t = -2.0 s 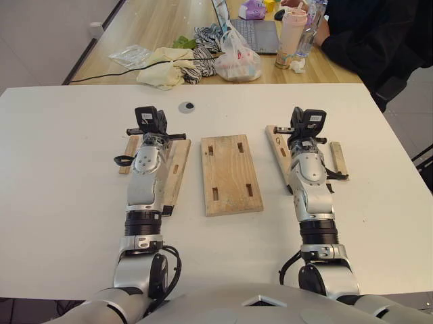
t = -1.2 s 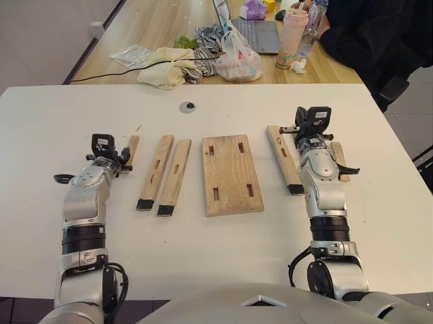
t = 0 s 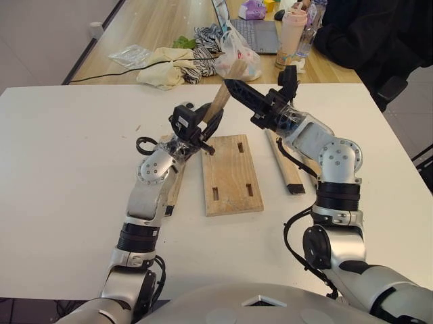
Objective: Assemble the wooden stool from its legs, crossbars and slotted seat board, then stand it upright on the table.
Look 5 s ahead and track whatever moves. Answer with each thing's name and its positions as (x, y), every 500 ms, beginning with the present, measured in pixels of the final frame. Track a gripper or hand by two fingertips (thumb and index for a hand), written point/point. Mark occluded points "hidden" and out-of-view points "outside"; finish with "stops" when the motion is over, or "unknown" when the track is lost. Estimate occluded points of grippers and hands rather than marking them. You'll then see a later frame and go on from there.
short wooden crossbar: (224, 93) (225, 95) (231, 106) (268, 114) (304, 122) (333, 129) (332, 131) (330, 134) (326, 136) (326, 139) (322, 139)
clear plastic water bottle: (311, 26) (311, 26) (311, 26) (322, 20) (333, 14) (342, 9) hidden hidden (308, 4) stops
left gripper: (210, 103)/(223, 109) (212, 102)/(223, 109) (222, 109)/(233, 117) (213, 109)/(222, 115) (204, 109)/(211, 113) (197, 110)/(203, 112) (198, 111)/(204, 114) (199, 113)/(205, 116) (198, 118)/(203, 120) (193, 123)/(199, 124) (191, 120)/(197, 122)
right gripper: (224, 80)/(231, 80) (236, 84)/(244, 84) (244, 76)/(252, 76) (279, 89)/(287, 89) (313, 102)/(323, 102) (340, 113)/(351, 113) (337, 117)/(348, 118) (333, 121)/(345, 123) (318, 145)/(329, 145) (312, 172)/(329, 164) (312, 178)/(329, 170)
hand on the left: (304, 5)/(296, 5) (306, 5)/(300, 5) (306, 5)/(300, 5) (317, 5)/(315, 8) (329, 5)/(331, 10) (337, 5)/(341, 11) (329, 5)/(329, 9) (321, 5)/(318, 7) outside outside outside
hand on the right: outside outside outside outside outside (338, 2)/(334, 4) (327, 6)/(321, 9) (315, 11)/(308, 15) stops

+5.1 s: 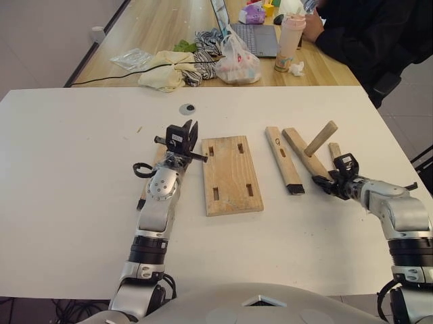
short wooden crossbar: (321, 139) (319, 55) (295, 62) (273, 81) (242, 80) (230, 141) (231, 149) (237, 159) (240, 167) (240, 174) (241, 179)
wooden leg with black tip: (311, 159) (289, 82) (240, 93) (221, 122) (195, 110) (193, 142) (194, 150) (200, 155) (202, 164) (202, 173) (202, 179)
clear plastic water bottle: (311, 5) (311, 3) (312, 3) (311, 3) (309, 3) (309, 3) hidden (327, 5) (328, 8) (328, 12) (330, 26)
left gripper: (191, 119)/(197, 121) (200, 97)/(206, 95) (201, 85)/(206, 81) (204, 78)/(211, 72) (178, 70)/(184, 68) (195, 110)/(204, 121) (200, 118)/(207, 129) (211, 129)/(216, 146) (197, 136)/(205, 155) (176, 142)/(189, 160) (153, 159)/(172, 172)
right gripper: (312, 178)/(328, 171) (294, 115)/(312, 105) (271, 137)/(281, 120) (266, 164)/(270, 143) (268, 156)/(273, 138) (305, 118)/(312, 114) (304, 118)/(310, 115) (299, 122)/(305, 119) (298, 124)/(304, 121) (298, 125)/(304, 122) (303, 125)/(308, 123)
hand on the left: outside outside outside outside outside outside outside (321, 5)/(319, 14) (321, 4)/(318, 11) (322, 3)/(317, 6) (315, 2)/(309, 4)
hand on the right: (315, 9)/(305, 16) (317, 7)/(307, 13) (318, 6)/(308, 12) (316, 7)/(307, 13) (315, 7)/(306, 13) (316, 5)/(307, 12) (317, 2)/(311, 9) (331, 1)/(325, 3) (334, 7)/(325, 9) (333, 15)/(321, 17) (342, 18)/(324, 21)

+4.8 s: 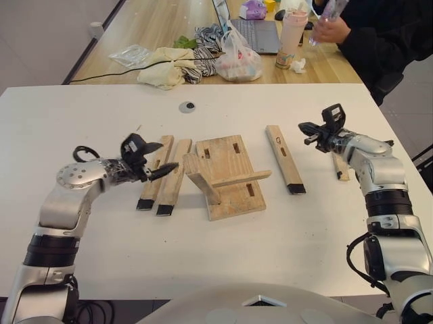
slotted wooden seat board: (230, 177) (230, 177) (230, 177) (230, 177) (230, 177) (230, 177) (230, 177) (229, 177) (229, 178) (226, 179) (221, 180)
short wooden crossbar: (241, 179) (241, 179) (241, 179) (241, 179) (241, 179) (241, 179) (241, 179) (240, 180) (238, 181) (235, 182) (230, 183)
wooden leg with black tip: (202, 179) (202, 179) (202, 179) (202, 179) (202, 179) (202, 179) (202, 179) (200, 180) (198, 181) (194, 182) (188, 184)
wooden leg with black tip: (156, 172) (154, 171) (146, 157) (179, 77) (242, 66) (280, 59) (280, 107) (286, 147) (291, 154) (289, 157) (283, 159)
clear plastic water bottle: (328, 15) (332, 38) (329, 40) (336, 35) hidden (332, 36) stops
left gripper: (163, 145)/(179, 164) (141, 172)/(161, 180) (130, 163)/(145, 171) (155, 90)/(170, 102) (200, 83)/(210, 101) (222, 65)/(229, 87) (201, 43)/(210, 62) (191, 42)/(202, 59) (191, 48)/(203, 65) (194, 56)/(207, 74) (198, 66)/(214, 85)
right gripper: (298, 126)/(304, 123) (314, 119)/(319, 117) (342, 89)/(349, 87) (310, 38)/(319, 35) (305, 18)/(300, 16) (295, 12)/(290, 6) (285, 80)/(286, 69) (287, 132)/(286, 120) (292, 142)/(289, 129) (288, 151)/(283, 135) (281, 161)/(274, 142)
hand on the left: (322, 2)/(317, 3) (308, 4)/(301, 6) (308, 10)/(299, 11) (304, 3)/(296, 3) outside outside outside outside outside outside outside
hand on the right: (332, 19)/(318, 22) (345, 17)/(326, 21) (312, 14)/(301, 20) (311, 2)/(303, 5) (315, 2)/(306, 4) outside (312, 1)/(304, 3) (306, 3)/(297, 4) (302, 4)/(292, 5) stops

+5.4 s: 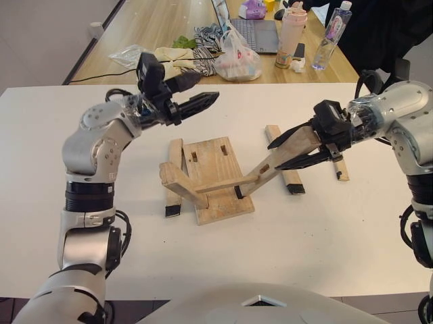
slotted wooden seat board: (217, 180) (216, 180) (219, 176) (217, 174) (215, 172) (204, 175) (195, 177) (194, 177) (192, 176) (191, 176) (180, 171)
short wooden crossbar: (226, 184) (223, 183) (223, 178) (219, 175) (214, 173) (204, 175) (196, 177) (195, 177) (193, 175) (191, 173) (177, 167)
wooden leg with black tip: (183, 185) (179, 184) (181, 176) (177, 172) (173, 168) (161, 174) (151, 178) (150, 178) (148, 178) (147, 178) (133, 168)
wooden leg with black tip: (278, 161) (275, 160) (275, 158) (269, 157) (264, 155) (254, 158) (246, 159) (245, 159) (239, 156) (233, 153) (219, 152)
wooden leg with black tip: (175, 178) (175, 178) (177, 178) (177, 178) (177, 178) (164, 182) (154, 186) stops
left gripper: (202, 74)/(219, 94) (181, 153)/(194, 162) (186, 148)/(198, 155) (187, 146)/(199, 153) (187, 144)/(200, 151) (198, 135)/(206, 160) (207, 133)/(212, 169) (209, 157)/(212, 175) (210, 159)/(214, 173) (212, 160)/(215, 172) (202, 114)/(208, 130)
right gripper: (275, 169)/(267, 148) (272, 168)/(264, 147) (271, 165)/(264, 145) (266, 163)/(259, 143) (260, 160)/(254, 142) (250, 166)/(243, 147) (241, 170)/(235, 150) (240, 169)/(233, 149) (235, 166)/(227, 147) (230, 164)/(222, 145) (232, 168)/(224, 147)
hand on the right: (299, 3)/(292, 6) (300, 2)/(295, 3) outside outside (302, 19)/(294, 23) (300, 17)/(292, 21) (298, 16)/(290, 18) (298, 16)/(287, 13) stops

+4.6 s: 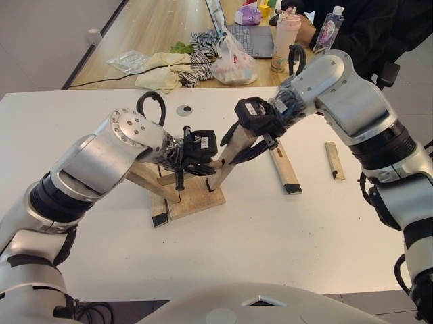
slotted wooden seat board: (190, 176) (177, 170) (164, 164) (170, 162) (189, 163) (208, 163) (217, 181) (221, 211) (222, 205) (232, 178) (235, 170)
short wooden crossbar: (190, 173) (174, 166) (159, 159) (159, 154) (170, 150) (182, 147) (189, 149) (194, 155) (208, 142) (230, 117) (235, 110)
wooden leg with black tip: (146, 178) (129, 165) (112, 152) (117, 142) (137, 134) (157, 125) (163, 134) (160, 155) (175, 140) (201, 109) (206, 102)
wooden leg with black tip: (232, 153) (215, 151) (198, 150) (193, 152) (197, 156) (200, 160) (208, 153) (221, 138) (238, 130) (260, 108) (264, 103)
left gripper: (212, 160)/(216, 172) (199, 102)/(206, 119) (185, 45)/(196, 66) (176, 41)/(187, 61) (169, 73)/(178, 89) (162, 105)/(170, 116) (156, 143)/(161, 151) (150, 185)/(153, 190) (181, 188)/(183, 192) (203, 163)/(205, 166) (166, 122)/(169, 124)
right gripper: (229, 163)/(221, 145) (232, 169)/(224, 147) (235, 174)/(228, 149) (230, 173)/(224, 150) (220, 166)/(216, 151) (209, 160)/(208, 151) (217, 168)/(217, 163) (237, 186)/(239, 182) (245, 190)/(247, 187) (256, 166)/(258, 162) (316, 124)/(327, 118)
hand on the right: (296, 15)/(287, 11) (299, 14)/(289, 11) (301, 13)/(291, 10) (304, 12)/(293, 9) (306, 11)/(296, 8) (308, 10)/(298, 7) (308, 11)/(298, 7) (307, 13)/(297, 8) (307, 15)/(296, 10) (305, 11)/(295, 6) (308, 10)/(298, 6)

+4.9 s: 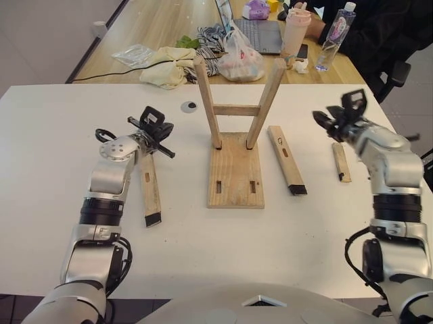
wooden leg with black tip: (150, 186) (150, 186) (150, 186) (150, 186) (150, 186) (150, 186) (150, 186) (150, 186) (153, 181) (165, 162) (170, 156)
short wooden crossbar with black mark: (339, 161) (339, 161) (296, 130) (253, 99) (219, 75) (201, 78) (143, 116) (122, 146) (136, 153) (156, 136) (164, 134)
left gripper: (170, 124)/(173, 126) (149, 114)/(152, 115) (170, 90)/(174, 90) (190, 66)/(196, 64) (206, 49)/(212, 45) (182, 54)/(188, 50) (128, 95)/(133, 97) (112, 127)/(116, 130) (128, 133)/(133, 136) (148, 119)/(155, 120) (156, 136)/(168, 137)
right gripper: (313, 113)/(327, 107) (327, 168)/(325, 163) (290, 141)/(293, 132) (253, 115)/(260, 102) (223, 95)/(234, 79) (229, 106)/(245, 86) (323, 94)/(335, 86) (370, 89)/(377, 90) (357, 95)/(362, 97) (344, 95)/(349, 95) (338, 95)/(343, 95)
hand on the right: (309, 9)/(298, 5) (304, 11)/(294, 6) (305, 10)/(295, 6) (305, 10)/(295, 6) (306, 9)/(296, 5) (304, 9)/(294, 5) (305, 10)/(295, 5) (306, 10)/(296, 5) (306, 10)/(296, 6) (305, 10)/(295, 6) (301, 14)/(291, 9)

